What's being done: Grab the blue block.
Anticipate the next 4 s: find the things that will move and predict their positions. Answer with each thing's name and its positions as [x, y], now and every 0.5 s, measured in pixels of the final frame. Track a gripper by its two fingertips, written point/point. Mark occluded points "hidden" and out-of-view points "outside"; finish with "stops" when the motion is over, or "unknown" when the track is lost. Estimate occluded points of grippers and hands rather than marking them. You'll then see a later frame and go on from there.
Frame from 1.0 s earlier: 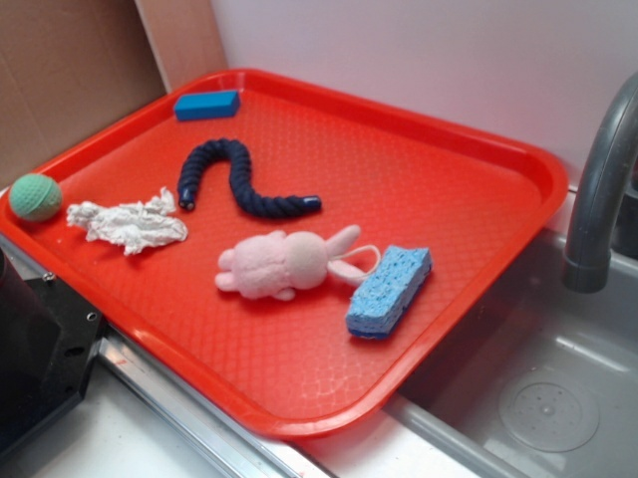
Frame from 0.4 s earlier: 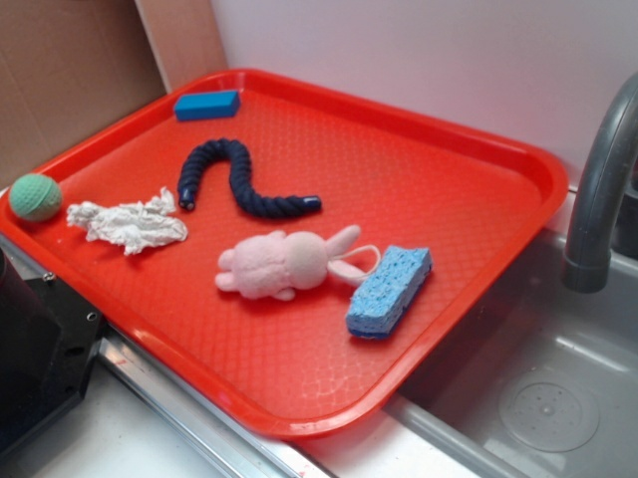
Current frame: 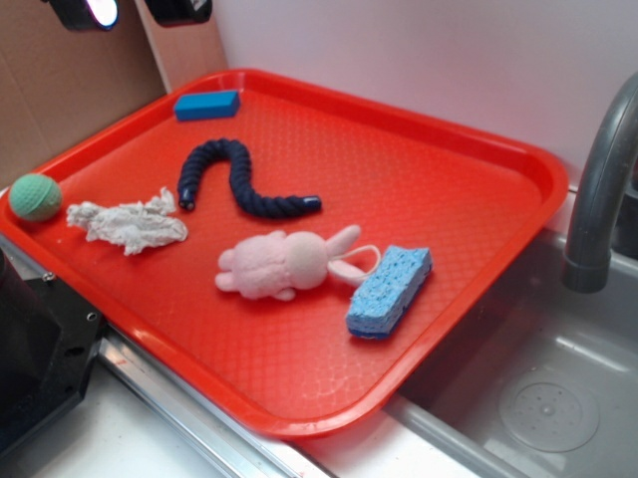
blue block: [207, 105] [207, 105] [207, 105] [207, 105] [207, 105] [207, 105] [207, 107] [189, 60] [159, 8]
robot gripper: [189, 21]/[98, 26] [198, 44]/[136, 40] [207, 68]/[175, 55] [213, 90]/[206, 70] [212, 108]/[207, 87] [211, 121]/[207, 99] [219, 128]/[216, 108] [213, 79]/[210, 60] [212, 12]/[203, 1]

